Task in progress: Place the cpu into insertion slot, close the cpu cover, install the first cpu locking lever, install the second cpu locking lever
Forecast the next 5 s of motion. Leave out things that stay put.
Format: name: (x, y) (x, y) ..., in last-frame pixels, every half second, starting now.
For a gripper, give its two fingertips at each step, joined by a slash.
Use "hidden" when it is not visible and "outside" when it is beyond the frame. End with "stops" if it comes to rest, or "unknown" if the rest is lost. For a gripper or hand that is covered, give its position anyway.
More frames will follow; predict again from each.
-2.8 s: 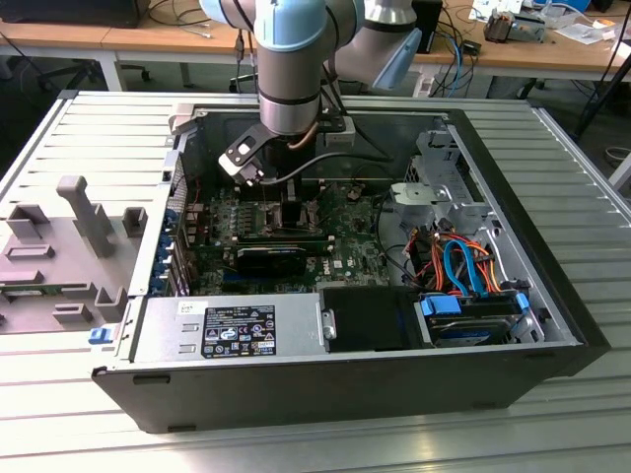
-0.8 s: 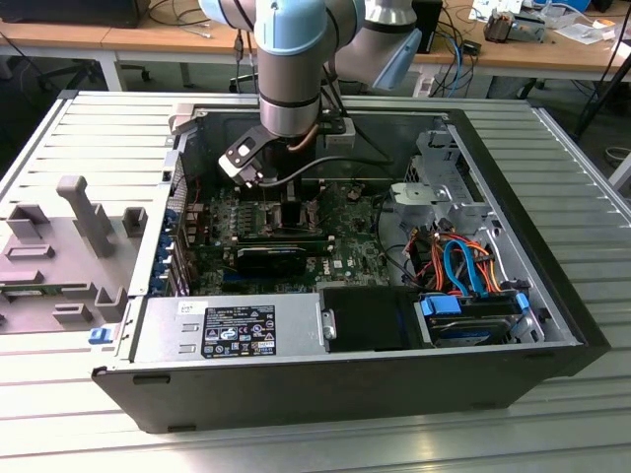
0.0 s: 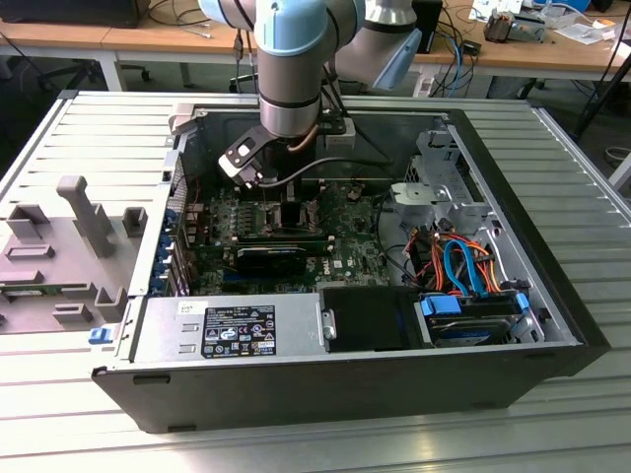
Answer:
gripper: (290, 230)/(288, 207) (290, 227)/(288, 205) (290, 225)/(289, 205) (292, 218)/(292, 211) (294, 214)/(294, 214) (297, 215)/(297, 215) (297, 216)/(297, 216) (298, 216)/(298, 215) (298, 204)/(298, 203) (299, 191)/(299, 191) (299, 190)/(299, 190)

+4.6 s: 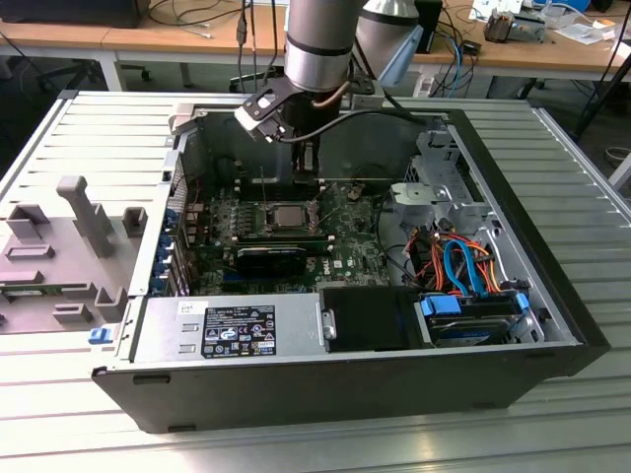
gripper: (299, 190)/(299, 190) (299, 190)/(299, 190) (303, 191)/(303, 190) (303, 191)/(303, 190) (304, 191)/(304, 190) (304, 191)/(304, 190) (305, 193)/(305, 192) (309, 192)/(309, 192) (317, 189)/(317, 189) (334, 189)/(334, 188) (344, 189)/(344, 189)

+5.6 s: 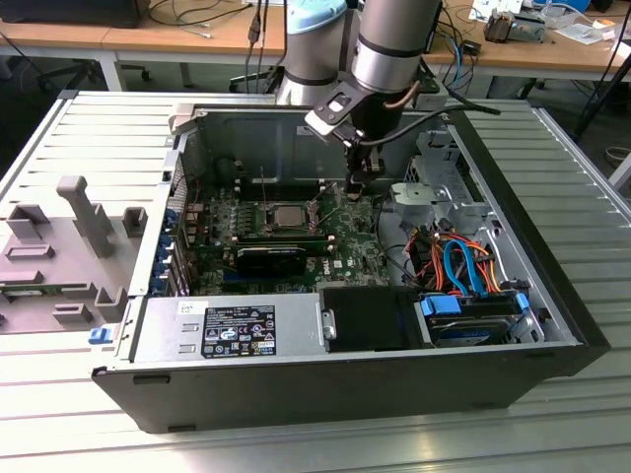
metal CPU socket cover: (327, 204) (323, 203) (319, 203) (315, 202) (311, 201) (303, 206) (293, 213) stops
gripper: (351, 192)/(351, 192) (350, 195)/(350, 195) (341, 195)/(341, 195) (330, 195)/(330, 195) (315, 196)/(315, 196) (310, 199)/(310, 198) (305, 202)/(305, 201) (297, 203)/(297, 203) (291, 209)/(291, 208) (285, 212)/(285, 211) (281, 214)/(281, 214)

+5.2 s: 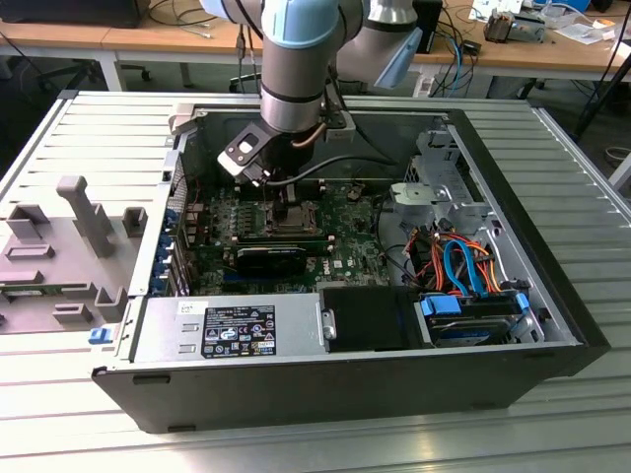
gripper: (280, 216)/(280, 216) (280, 217)/(280, 217) (280, 217)/(280, 217) (281, 214)/(281, 214) (285, 210)/(285, 210) (285, 203)/(285, 202) stops

